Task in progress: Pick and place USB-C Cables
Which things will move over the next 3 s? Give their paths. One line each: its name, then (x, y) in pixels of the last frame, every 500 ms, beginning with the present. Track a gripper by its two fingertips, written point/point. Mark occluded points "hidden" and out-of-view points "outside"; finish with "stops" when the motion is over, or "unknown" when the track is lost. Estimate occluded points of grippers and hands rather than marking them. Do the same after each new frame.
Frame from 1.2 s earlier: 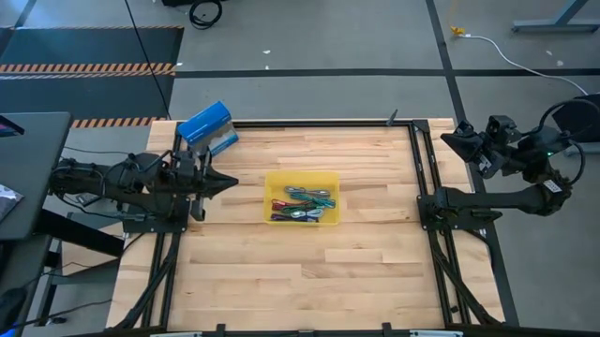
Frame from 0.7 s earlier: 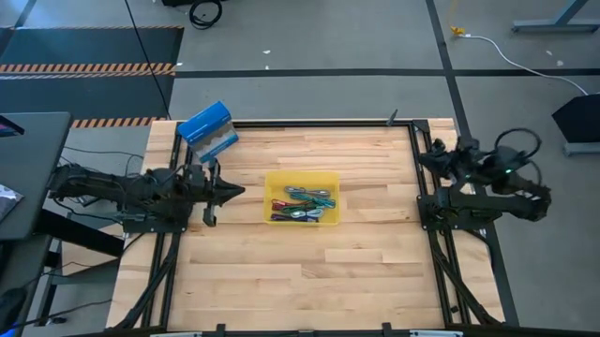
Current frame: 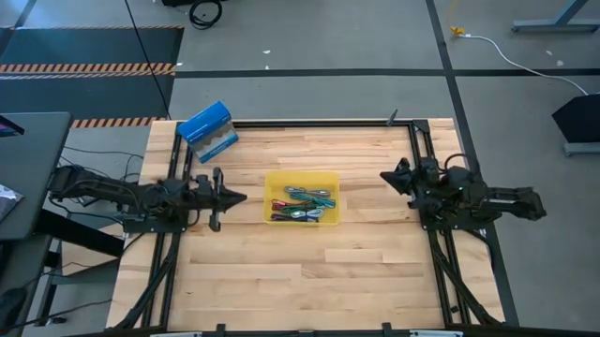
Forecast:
robot's right gripper: (382, 173)/(382, 173) (381, 179)/(380, 178) (377, 186)/(377, 185) stops

